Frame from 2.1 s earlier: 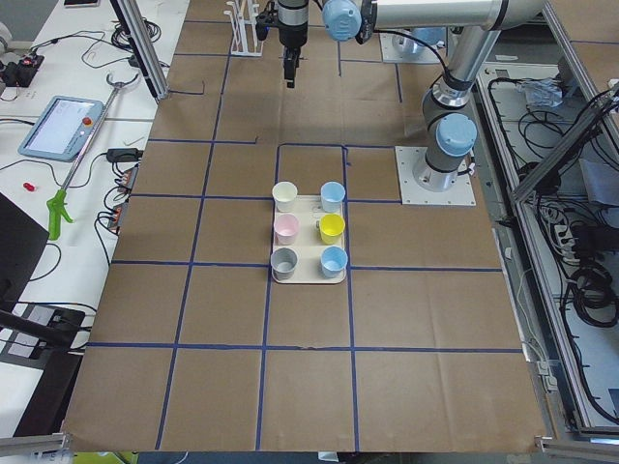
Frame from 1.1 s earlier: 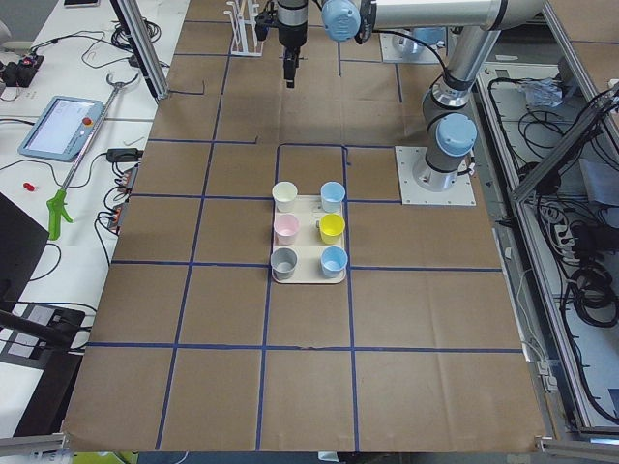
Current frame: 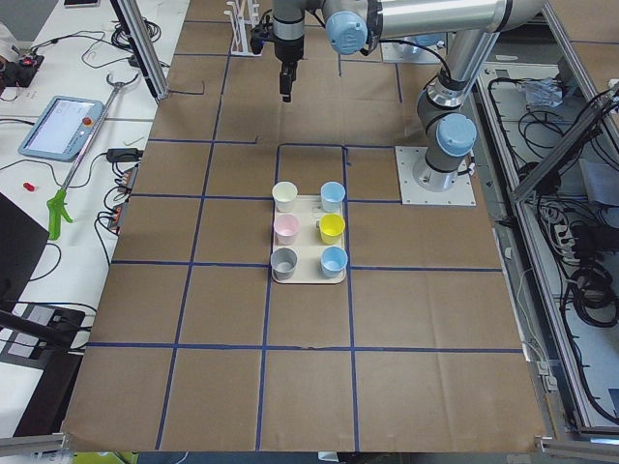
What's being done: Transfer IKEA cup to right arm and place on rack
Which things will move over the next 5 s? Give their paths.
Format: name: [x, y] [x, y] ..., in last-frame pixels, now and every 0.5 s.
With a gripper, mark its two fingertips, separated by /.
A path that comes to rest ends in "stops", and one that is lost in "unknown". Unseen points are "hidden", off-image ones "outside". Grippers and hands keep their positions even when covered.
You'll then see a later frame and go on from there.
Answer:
cream cup: [284, 196] [284, 196] [284, 196] [284, 196] [284, 197] [284, 197] [284, 197] [284, 199] [277, 185] [268, 170] [256, 149]
robot's left gripper: [288, 101]/[293, 81] [288, 140]/[292, 117] [286, 163]/[289, 140] [285, 180]/[287, 157] [286, 192]/[288, 170] [285, 198]/[287, 177] [286, 199]/[288, 179] [287, 193]/[287, 187] [284, 184]/[284, 184] [275, 164]/[275, 163] [262, 143]/[262, 143]
robot's right gripper: [299, 2]/outside [299, 2]/outside [299, 2]/outside [296, 3]/outside [287, 4]/outside [277, 4]/outside [270, 3]/[280, 7] [275, 1]/[284, 15] outside/[290, 15] outside/[291, 11] outside/[291, 11]

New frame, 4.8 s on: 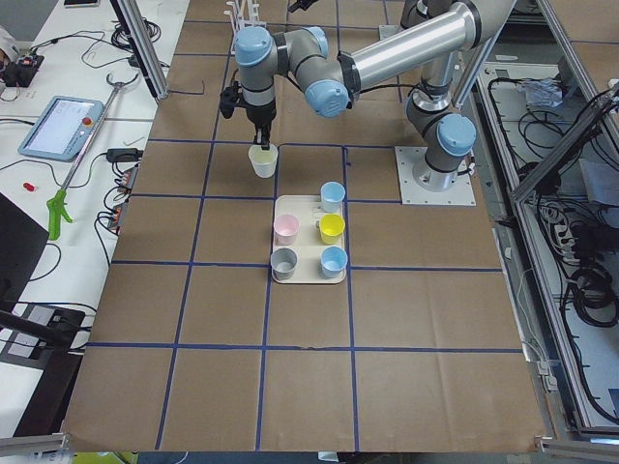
cream cup: [263, 160] [243, 131] [237, 96] [234, 61] [240, 45] [252, 41] [260, 39] stops
robot's left gripper: [267, 150]/[267, 149] [248, 124]/[248, 123] [233, 75]/[233, 75] [235, 47]/[236, 47] [260, 40]/[261, 40] [272, 39]/[273, 39] stops
robot's right gripper: outside/[291, 11] outside/[291, 12] outside/[292, 13] outside/[292, 13] outside/[292, 15] outside/[292, 18] [275, 9]/[288, 31] [265, 15]/[280, 36] [260, 21]/[275, 42] [257, 24]/[273, 45] [254, 26]/[270, 47]

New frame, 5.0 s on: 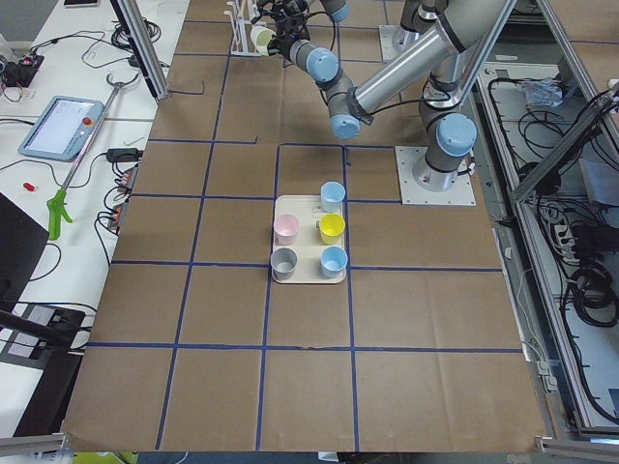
cream cup: [262, 40] [262, 40] [262, 40] [262, 40] [262, 40] [262, 40] [259, 35] [248, 20] [237, 5] hidden hidden
robot's left gripper: [275, 38]/[275, 38] [275, 38]/[275, 38] [275, 38]/[275, 38] [274, 38]/[275, 38] [273, 37]/[275, 37] [268, 38]/[281, 33] [260, 44]/[284, 34] [249, 62]/[271, 50] [236, 89]/[253, 73] [226, 88]/[241, 70] [259, 82]/[265, 63]
robot's right gripper: [254, 26]/[270, 47] [253, 29]/[268, 50] [253, 32]/[267, 51] [253, 35]/[265, 50] [253, 35]/[265, 50] [253, 35]/[265, 50] [251, 32]/[262, 48] [237, 12]/[247, 26] outside outside outside

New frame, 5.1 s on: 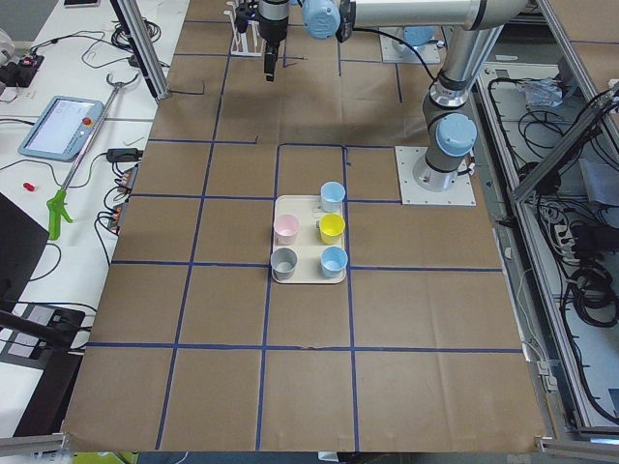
robot's left gripper: [269, 82]/[273, 62] [289, 82]/[289, 62] [297, 99]/[297, 78] [319, 131]/[320, 109] [336, 155]/[337, 131] [334, 169]/[335, 146] [334, 184]/[336, 162] [335, 190]/[337, 169] [335, 195]/[336, 174] [334, 195]/[334, 178] [333, 190]/[333, 186]
robot's right gripper: outside outside [220, 6]/outside [222, 8]/outside outside outside outside outside outside outside/[274, 0] outside/[274, 2]

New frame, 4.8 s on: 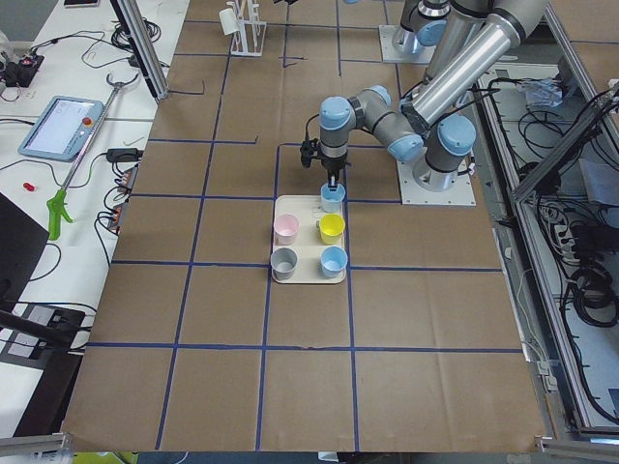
light blue cup: [332, 197] [325, 197] [301, 180] [276, 143] [251, 99] [226, 56] [229, 42] [243, 42] [253, 36] stops
robot's left gripper: [333, 191]/[334, 184] [327, 187]/[327, 187] [306, 171]/[306, 171] [268, 130]/[268, 129] [231, 83]/[231, 82] [227, 41]/[227, 41] [242, 40]/[243, 39] [258, 38]/[258, 38] [267, 34]/[268, 34] stops
robot's right gripper: outside/[274, 1] outside/[274, 2] outside/[274, 2] outside/[274, 3] outside/[273, 3] outside/[273, 3] outside/[273, 3] outside/[277, 10] outside/[280, 21] [266, 5]/[281, 28] [262, 14]/[277, 36]

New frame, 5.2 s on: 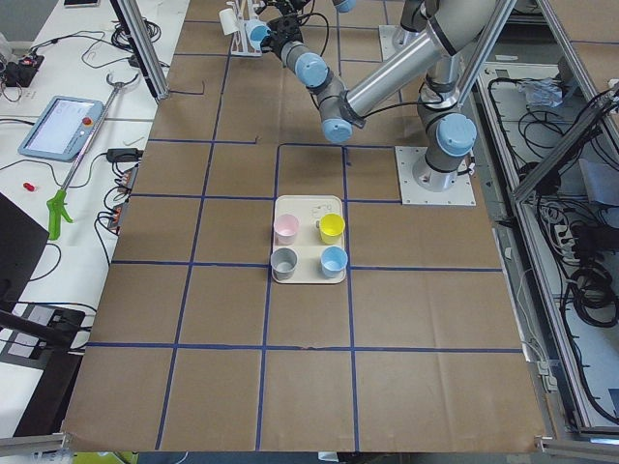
light blue cup: [257, 35] [257, 35] [257, 34] [257, 33] [257, 33] [257, 33] [257, 32] [255, 30] [247, 20] hidden hidden
robot's left gripper: [270, 34]/[271, 34] [270, 33]/[271, 33] [271, 33]/[271, 33] [271, 33]/[271, 32] [271, 32]/[271, 32] [269, 32]/[270, 31] [262, 35]/[277, 29] [256, 39]/[281, 30] [243, 58]/[267, 46] [228, 80]/[250, 65] [212, 86]/[230, 68]
robot's right gripper: [259, 16]/[275, 38] [253, 20]/[269, 41] [250, 23]/[266, 43] [249, 22]/[265, 43] [249, 24]/[263, 43] [249, 26]/[261, 41] [249, 25]/[261, 40] [249, 24]/[260, 40] [238, 12]/[248, 27] outside/[238, 8] outside

